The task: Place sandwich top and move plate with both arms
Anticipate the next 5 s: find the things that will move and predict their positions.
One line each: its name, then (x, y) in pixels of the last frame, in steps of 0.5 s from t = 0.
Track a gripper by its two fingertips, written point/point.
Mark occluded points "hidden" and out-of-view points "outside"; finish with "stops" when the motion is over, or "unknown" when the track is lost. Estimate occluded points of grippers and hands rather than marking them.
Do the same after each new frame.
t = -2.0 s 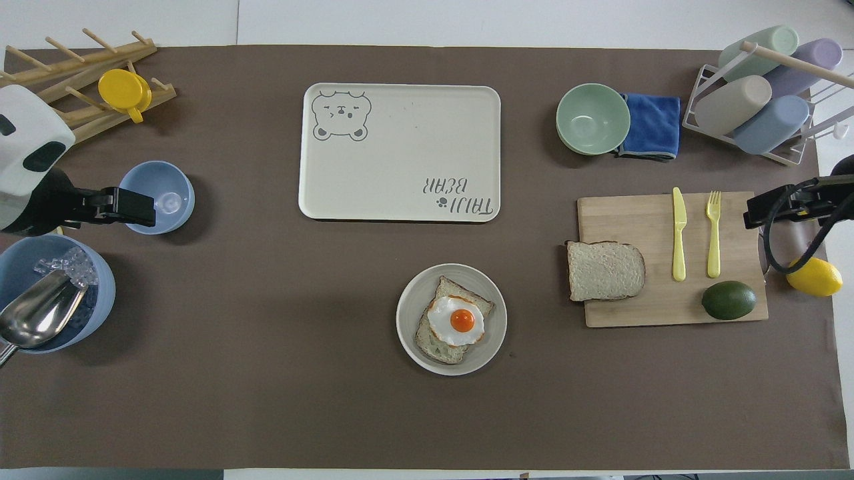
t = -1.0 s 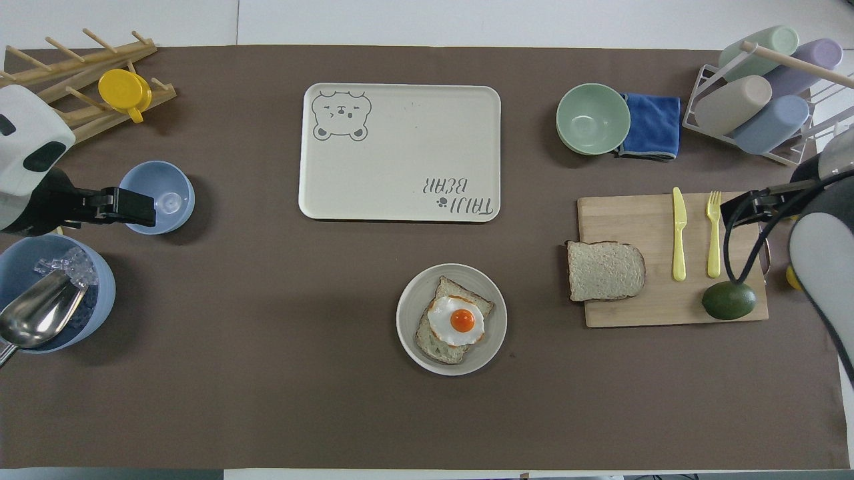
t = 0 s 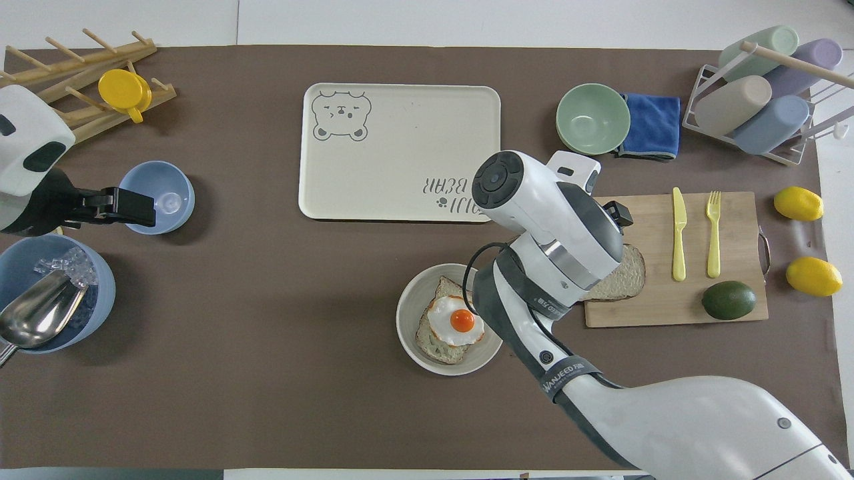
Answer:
plain bread slice: (606, 271) (606, 271) (606, 271) (609, 271) (610, 271) (612, 271) (598, 274) (574, 291) (507, 301) (460, 300) (457, 303)
robot's right gripper: (618, 228)/(569, 248) (607, 238)/(561, 257) (606, 247)/(562, 266) (610, 254)/(569, 270) (608, 260)/(569, 274) (596, 271)/(584, 276) (586, 272)/(580, 275) (552, 297)/(546, 300) (482, 307)/(476, 308) (446, 298)/(440, 299) (451, 303)/(445, 304)

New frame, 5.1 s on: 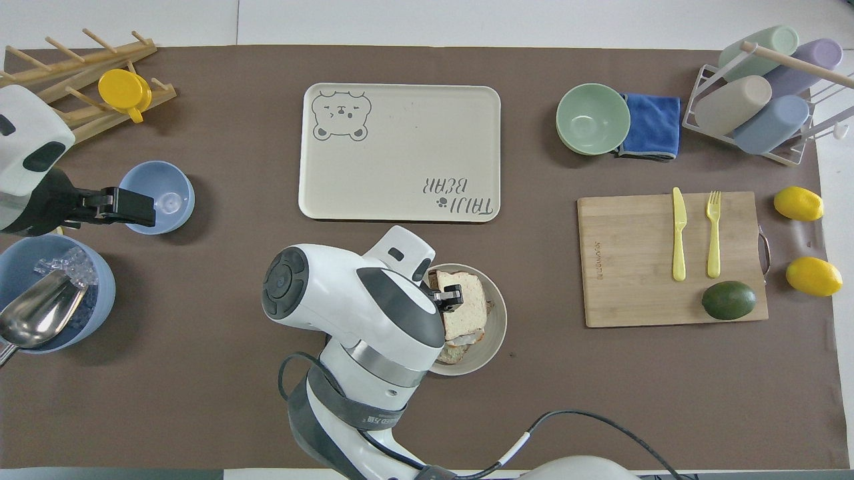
robot's left gripper: (147, 216)/(76, 219) (147, 216)/(76, 219) (147, 216)/(76, 219) (147, 216)/(76, 219) (147, 216)/(76, 219) (147, 216)/(76, 219) (161, 218)/(91, 222) (236, 223)/(175, 228) (329, 245)/(275, 247) (372, 282)/(323, 281) (396, 303)/(348, 302)
robot's right gripper: (451, 303)/(445, 305) (441, 307)/(435, 308) (435, 312)/(417, 316) (443, 303)/(407, 308) (561, 226)/(501, 222) (685, 230)/(616, 226) (755, 223)/(684, 226) (774, 223)/(706, 226) (771, 221)/(703, 224) (780, 221)/(711, 223) (794, 223)/(724, 226)

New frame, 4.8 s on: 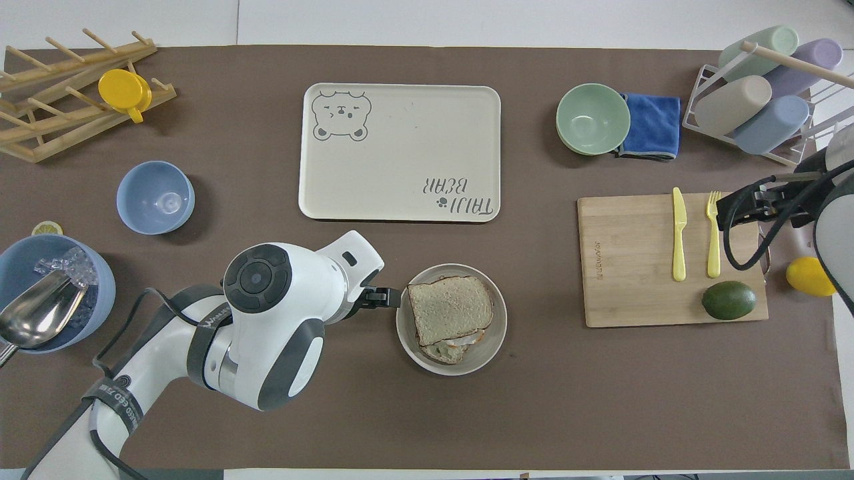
plain bread slice: (450, 309) (450, 309) (450, 309) (450, 309) (450, 309) (450, 309) (450, 309) (452, 309) (448, 302) (428, 262) (412, 225)
round white plate: (451, 319) (451, 319) (451, 319) (451, 319) (451, 319) (451, 319) (451, 319) (453, 318) (450, 312) (430, 274) (416, 238)
bread slice with fried egg: (454, 320) (454, 320) (454, 320) (454, 320) (454, 320) (454, 320) (454, 320) (455, 320) (451, 313) (432, 276) (416, 240)
robot's left gripper: (388, 297)/(340, 295) (402, 310)/(355, 310) (402, 310)/(355, 311) (405, 312)/(363, 315) (409, 315)/(377, 319) (410, 318)/(384, 321) (410, 322)/(396, 323) (404, 321)/(402, 322) (400, 318)/(399, 318) (378, 290)/(376, 291) (359, 242)/(357, 243)

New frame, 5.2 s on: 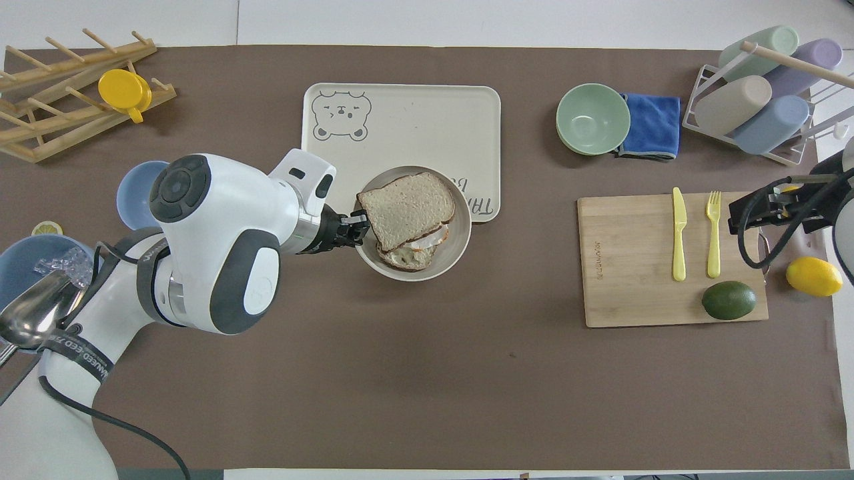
plain bread slice: (406, 209) (383, 143) stops
round white plate: (411, 223) (391, 156) stops
bread slice with fried egg: (411, 225) (391, 160) stops
robot's left gripper: (346, 212)/(344, 213) (337, 173)/(336, 173) (342, 170)/(340, 170) (347, 165)/(337, 169) (355, 155)/(313, 170) (284, 130)/(240, 149) (218, 144)/(164, 161) (163, 184)/(96, 200) (127, 235)/(52, 242) (134, 251)/(63, 256) (126, 230)/(52, 235)

